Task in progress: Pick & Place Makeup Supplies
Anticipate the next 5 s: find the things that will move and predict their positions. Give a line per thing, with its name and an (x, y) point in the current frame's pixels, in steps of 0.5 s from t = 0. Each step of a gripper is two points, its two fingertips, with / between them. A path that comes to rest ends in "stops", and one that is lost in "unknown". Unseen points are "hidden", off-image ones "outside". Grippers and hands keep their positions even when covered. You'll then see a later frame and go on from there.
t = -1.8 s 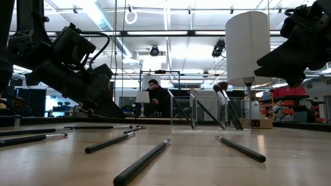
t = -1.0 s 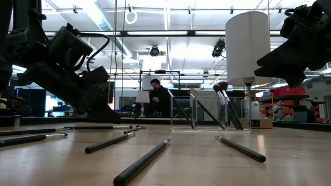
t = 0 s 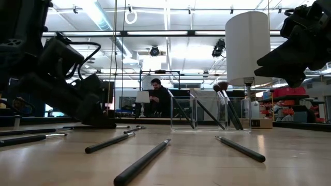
thin black makeup brush: (97, 127) (97, 127) (96, 127) (96, 125) (102, 117) (119, 91) (157, 53) (183, 27) (190, 16) (195, 21) (207, 38)
robot's left gripper: (112, 128)/(115, 129) (112, 137)/(113, 137) (113, 138)/(113, 138) (115, 131)/(116, 131) (122, 122)/(122, 121) (138, 90)/(139, 89) (184, 40)/(184, 39) (208, 4)/(208, 3) (211, 1)/outside (211, 2)/outside (200, 30)/(203, 18)
robot's right gripper: (258, 63)/(255, 72) (258, 63)/(255, 72) (258, 63)/(255, 72) (258, 64)/(255, 73) (258, 64)/(255, 73) (258, 63)/(255, 72) (253, 58)/(249, 66) (235, 15)/(230, 25) outside outside (224, 29)/(223, 29)

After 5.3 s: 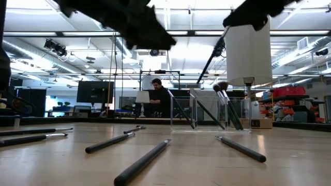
thin black makeup brush: (214, 53) (216, 57) (215, 88) (214, 101) (205, 104) (202, 106) stops
robot's left gripper: (169, 48)/(174, 43) (148, 66)/(154, 66) (149, 69)/(155, 70) (149, 69)/(155, 69) (149, 69)/(155, 69) (149, 69)/(155, 69) (147, 69)/(155, 68) (147, 63)/(153, 60) (67, 95)/(67, 88) (35, 89)/(36, 87) (47, 107)/(52, 112)
robot's right gripper: (224, 24)/(224, 24) (218, 31)/(218, 31) (209, 67)/(209, 67) (207, 79)/(207, 80) (198, 76)/(198, 77) (194, 72)/(195, 73) (207, 38)/(206, 40) (260, 48)/(257, 51) (255, 66)/(253, 68) (248, 68)/(247, 70) (245, 69)/(244, 71)

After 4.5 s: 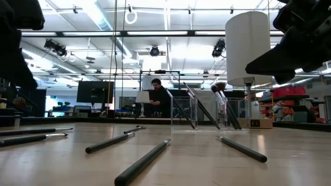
black fine-tipped makeup brush: (32, 132) (32, 132) (30, 132) (25, 132) (23, 132) (20, 132) (20, 132) (21, 132) (23, 131) (28, 132) (36, 133)
robot's left gripper: (35, 89)/(36, 87) (47, 107)/(52, 112) (48, 131)/(54, 135) (50, 136)/(52, 137) (54, 136)/(54, 136) (48, 112)/(48, 112) (31, 117)/(40, 117) (31, 135)/(40, 137) (36, 137)/(37, 137) (49, 130)/(49, 130) (93, 117)/(94, 117)
robot's right gripper: (248, 68)/(247, 70) (245, 69)/(244, 71) (245, 68)/(244, 70) (241, 68)/(241, 70) stops

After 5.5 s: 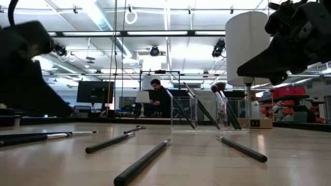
black fine-tipped makeup brush: (44, 134) (43, 134) (43, 134) (43, 134) (41, 133) (36, 132) (34, 134) (34, 134) (34, 133) (36, 126) (60, 120)
black makeup brush with white lettering: (26, 140) (33, 139) stops
robot's left gripper: (71, 116)/(74, 114) (72, 136)/(75, 138) (72, 139)/(74, 141) (74, 141)/(75, 142) (75, 139)/(76, 139) (67, 135)/(67, 135) (66, 132)/(68, 132) (59, 142)/(61, 142) (59, 141)/(59, 141) (66, 127)/(66, 127) (93, 103)/(94, 103)

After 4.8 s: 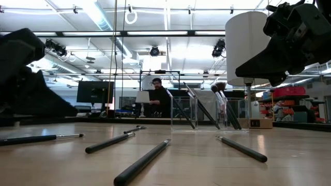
black fine-tipped makeup brush: (40, 116) (90, 126) (99, 128) (107, 129) (112, 130) (111, 130) (109, 130) (110, 130) (109, 130) (106, 130) (105, 130)
slim dark purple makeup brush: (135, 130) (135, 130) (135, 130) (135, 130) (135, 130) (136, 130) (137, 130) (139, 130) stops
robot's left gripper: (78, 112)/(78, 112) (128, 93)/(128, 93) (144, 75)/(146, 72) (170, 24)/(163, 2) (139, 75)/(131, 64) (118, 125)/(110, 125) (116, 129)/(108, 130) (123, 142)/(119, 143) (120, 144)/(119, 145) (122, 134)/(121, 134) (125, 128)/(125, 128)
robot's right gripper: (237, 72)/(237, 73) (240, 68)/(239, 71) (237, 80)/(236, 82) (236, 77)/(235, 79) (236, 77)/(235, 79) (224, 66)/(224, 69) (220, 68)/(220, 71) stops

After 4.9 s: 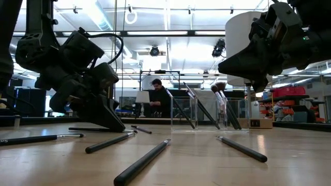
black fine-tipped makeup brush: (103, 130) (111, 130) (119, 129) (127, 129) (131, 130) (131, 130) (130, 131) (132, 114) (156, 74) (178, 41) (186, 26)
slim dark purple makeup brush: (142, 130) (142, 130) (142, 130) (143, 130) (146, 130) (149, 129) stops
robot's left gripper: (123, 130)/(123, 130) (127, 123)/(126, 123) (122, 123)/(116, 124) (123, 131)/(117, 132) (118, 139)/(114, 140) (116, 144)/(116, 144) (119, 141)/(119, 141) (128, 116)/(128, 116) (154, 76)/(154, 75) (179, 39)/(179, 38) (185, 26)/(185, 26)
robot's right gripper: (220, 67)/(220, 70) (220, 67)/(220, 70) (220, 68)/(220, 70) (220, 68)/(220, 71) (220, 68)/(220, 71) (220, 68)/(220, 70) (220, 68)/(220, 70) (220, 68)/(220, 70) (222, 80)/(222, 83) (197, 48)/(198, 58) (201, 17)/(201, 26)

